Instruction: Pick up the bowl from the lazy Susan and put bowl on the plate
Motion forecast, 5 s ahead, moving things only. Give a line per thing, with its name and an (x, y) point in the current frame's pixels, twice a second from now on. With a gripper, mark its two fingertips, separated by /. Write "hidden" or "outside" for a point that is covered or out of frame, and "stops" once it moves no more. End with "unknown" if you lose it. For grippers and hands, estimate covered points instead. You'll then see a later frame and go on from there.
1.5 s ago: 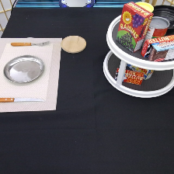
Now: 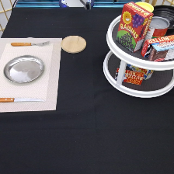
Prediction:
black bowl: (165, 18) (165, 18) (165, 18) (165, 18) (164, 18) (162, 17) (157, 16) (153, 16) stops
red raisins box: (134, 27) (134, 27) (134, 27) (134, 27) (134, 28) (137, 29) (145, 33) (152, 35) (152, 35) (152, 35) (150, 35)
green canister with yellow lid: (139, 20) (139, 20) (139, 20) (139, 20) (139, 20) (140, 21) (141, 24) (143, 27) stops
red tin can: (157, 29) (157, 29) (157, 29) (157, 29) (157, 30) (159, 30) (165, 32) (170, 31) stops
orange butter box: (159, 46) (159, 46) (159, 46) (159, 46) (159, 46) (162, 46) (169, 44) (172, 42) stops
blue and brown box: (165, 51) (165, 51) (165, 51) (165, 51) (166, 51) (169, 51) (172, 48) (172, 46) stops
orange butter box: (129, 77) (129, 77) (129, 77) (129, 77) (130, 77) (133, 78) (141, 80) (147, 80) stops
yellow and blue can: hidden hidden hidden hidden hidden hidden (122, 51) (120, 54) stops
gripper: (90, 8)/(112, 2) (97, 16)/(118, 7) (100, 26)/(119, 16) (102, 34)/(119, 24) (102, 36)/(118, 27) (100, 38)/(117, 29) (99, 44)/(116, 35) (100, 48)/(118, 39) (95, 35)/(114, 22) (103, 27)/(120, 15) (102, 35)/(119, 25)

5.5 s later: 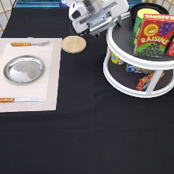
black bowl: (150, 16) (144, 17) (137, 20) (134, 21) (134, 21) (134, 21) (134, 21) (134, 21) (134, 21) (133, 22) (130, 21)
red raisins box: (155, 35) (163, 37) (172, 38) (172, 36) stops
green canister with yellow lid: (144, 28) (148, 30) (157, 32) (160, 32) stops
orange butter box: (150, 80) (156, 79) (166, 76) (167, 73) stops
yellow and blue can: (119, 56) (118, 60) (120, 67) (123, 70) stops
gripper: (99, 36)/(117, 27) (96, 40)/(114, 32) (97, 52)/(116, 43) (99, 55)/(119, 47) (94, 47)/(114, 37) (91, 25)/(114, 17) (102, 16)/(125, 10) (105, 20)/(126, 15) (101, 22)/(121, 20) (102, 20)/(117, 20) (109, 18)/(111, 18)

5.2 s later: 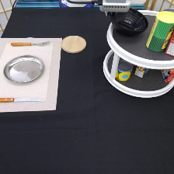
black bowl: (129, 21) (129, 18) (130, 22) (130, 23) (130, 23) (130, 23) (130, 23) (131, 23) (128, 19) (119, 9) (95, 7)
green canister with yellow lid: (161, 32) (161, 32) (161, 32) (161, 32) (161, 32) (161, 32) (161, 32) (161, 32) (163, 31) (166, 31) (166, 30)
red tin can: (169, 22) (169, 22) (169, 22) (169, 22) (169, 22) (169, 22) (169, 22) (168, 22) (167, 22) (164, 21) (164, 21)
orange butter box: (168, 72) (168, 72) (168, 72) (168, 72) (168, 72) (168, 72) (168, 72) (168, 72) (169, 70) (170, 67) (170, 67)
yellow and blue can: (124, 71) (124, 71) (124, 71) (124, 71) (124, 71) (124, 71) (124, 71) (125, 71) (126, 73) (130, 75) (130, 75)
gripper: (110, 15)/(110, 15) (111, 10)/(111, 10) (112, 16)/(112, 16) (109, 12)/(123, 11) (104, 18)/(126, 16) (104, 23)/(125, 19) (105, 23)/(124, 20) (111, 25)/(116, 24) (112, 23)/(113, 23) (101, 5)/(101, 5) outside

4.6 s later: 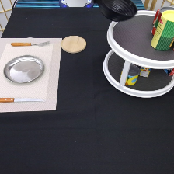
black bowl: (117, 7) (89, 6) (65, 11) (48, 23) (36, 36) (26, 44) (17, 48) (14, 55) (18, 63) (20, 64) (21, 65)
gripper: (96, 2)/(96, 2) outside (43, 4)/(43, 4) (34, 17)/(34, 17) (28, 27)/(28, 27) (25, 33)/(25, 33) (22, 38)/(22, 38) (20, 44)/(20, 44) (25, 52)/(25, 52) (28, 54)/(28, 54) (36, 42)/(34, 53)

